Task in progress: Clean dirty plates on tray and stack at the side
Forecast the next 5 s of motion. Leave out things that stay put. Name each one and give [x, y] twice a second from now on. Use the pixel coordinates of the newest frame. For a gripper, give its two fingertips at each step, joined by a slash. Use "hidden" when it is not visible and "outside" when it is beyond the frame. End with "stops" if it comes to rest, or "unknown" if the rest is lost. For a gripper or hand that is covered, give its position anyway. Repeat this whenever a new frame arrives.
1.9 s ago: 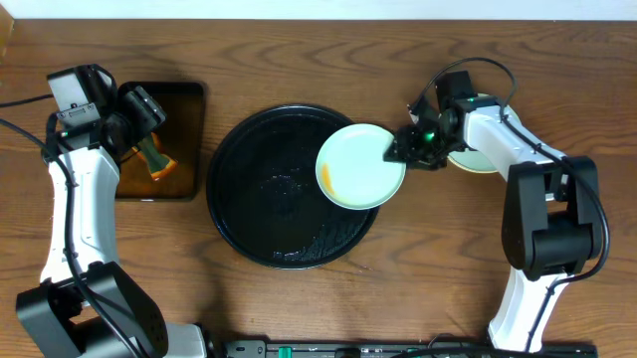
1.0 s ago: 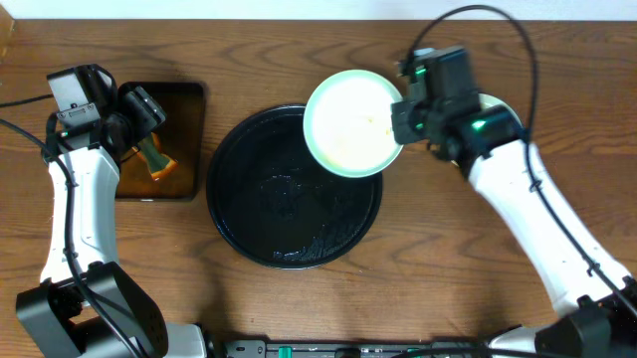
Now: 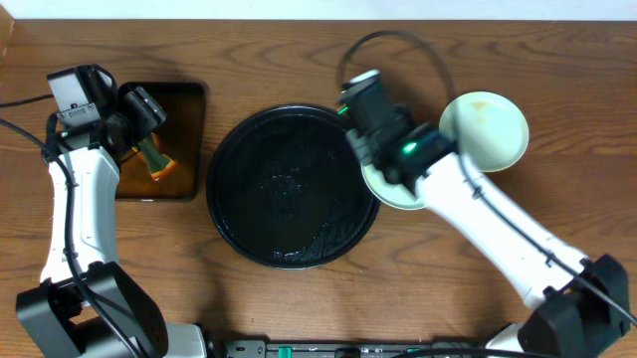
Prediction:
pale green plate: [403, 169] [400, 165] [396, 144] [441, 125] [495, 130] [483, 130] stops
robot's right gripper: [375, 125]/[380, 123] [350, 182]/[363, 175] [350, 176]/[350, 176] [422, 118]/[422, 118] [453, 109]/[462, 110] [425, 116]/[449, 119] [404, 174]/[459, 169] [409, 174]/[466, 170] [410, 180]/[467, 175] [438, 192]/[489, 195] [456, 205]/[504, 206]

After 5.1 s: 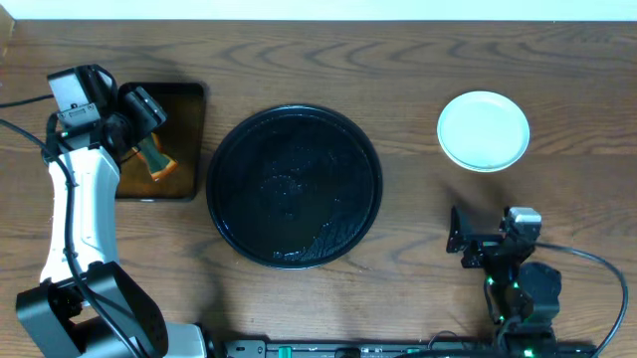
robot's left gripper: [130, 126]/[158, 103] [130, 126]/[158, 103] [130, 126]/[158, 103] [130, 126]/[158, 103] [133, 142]/[162, 118] [165, 194]/[195, 174] [204, 179]/[238, 170] [193, 200]/[229, 193] [191, 211]/[227, 205] [193, 204]/[231, 202] [189, 202]/[229, 203]
robot's right gripper: [455, 207]/[503, 207] [470, 202]/[522, 204] stops

